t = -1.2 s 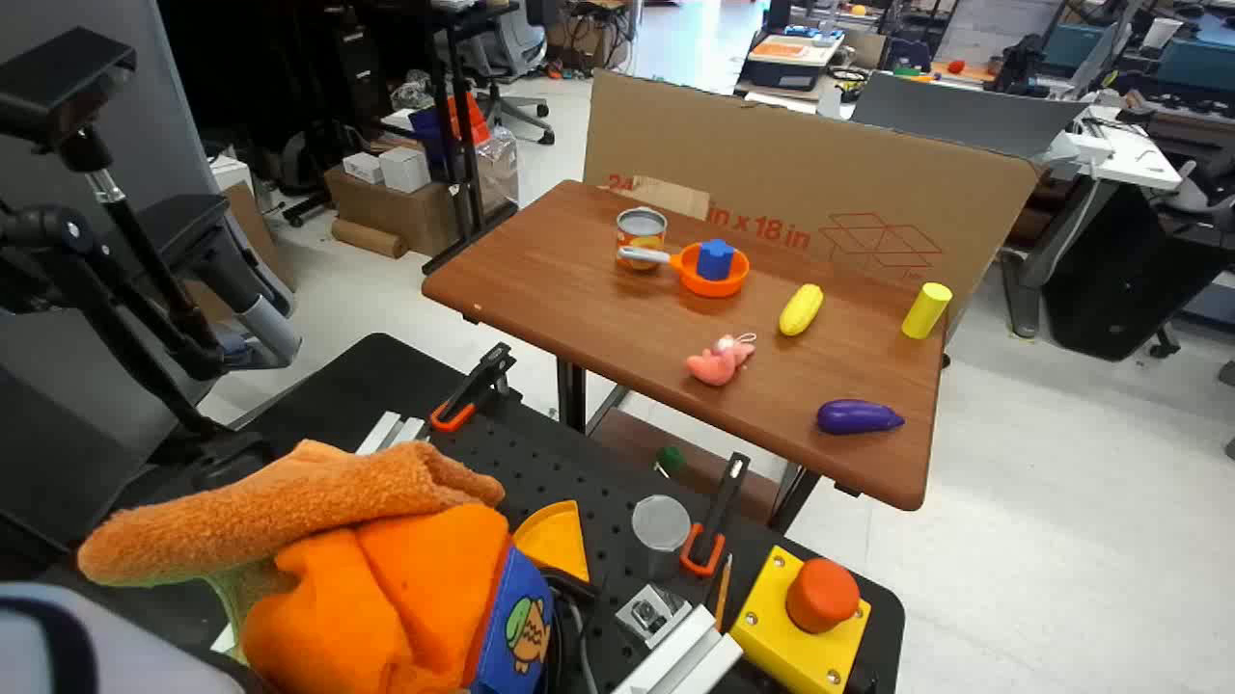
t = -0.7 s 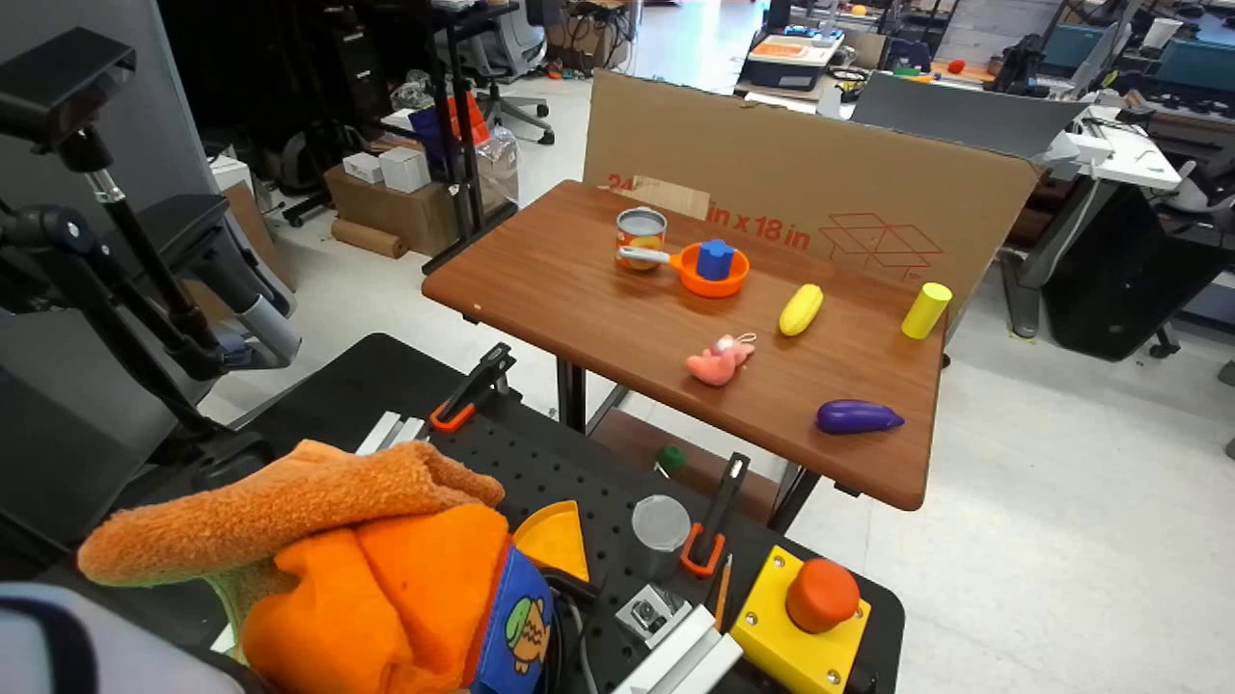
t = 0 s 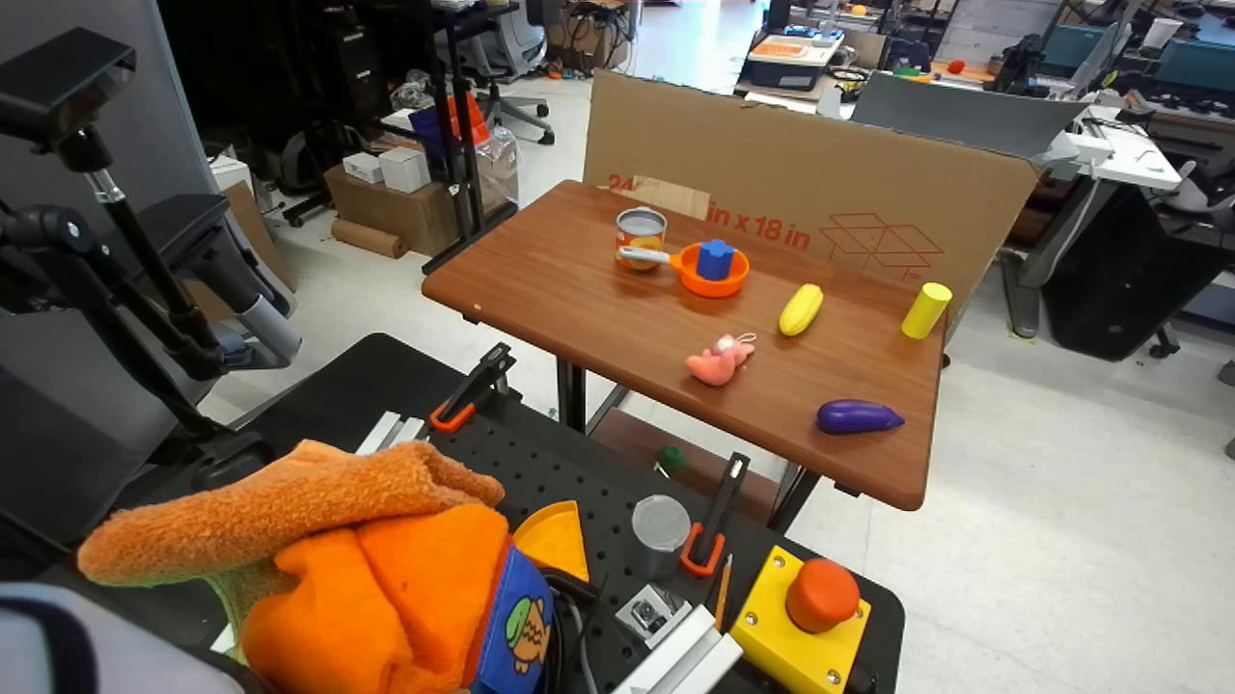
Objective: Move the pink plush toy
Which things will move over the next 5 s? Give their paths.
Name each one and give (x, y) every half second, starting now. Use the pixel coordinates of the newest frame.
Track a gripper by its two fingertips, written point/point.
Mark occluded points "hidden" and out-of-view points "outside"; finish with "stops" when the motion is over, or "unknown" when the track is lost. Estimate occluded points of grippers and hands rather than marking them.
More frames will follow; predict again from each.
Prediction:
pink plush toy: (718, 360) (718, 360) (718, 360) (718, 360) (718, 360) (718, 360) (719, 362) (671, 346) (604, 323) (581, 312) (589, 309)
black two-finger gripper: outside (658, 50)/(847, 60) (733, 152)/(880, 189) (740, 220)/(861, 264) (719, 273)/(822, 316) (699, 327)/(783, 367) (705, 353)/(750, 375) (660, 339)/(688, 355) (594, 312)/(616, 329) (564, 301)/(600, 319) (559, 302)/(623, 321)

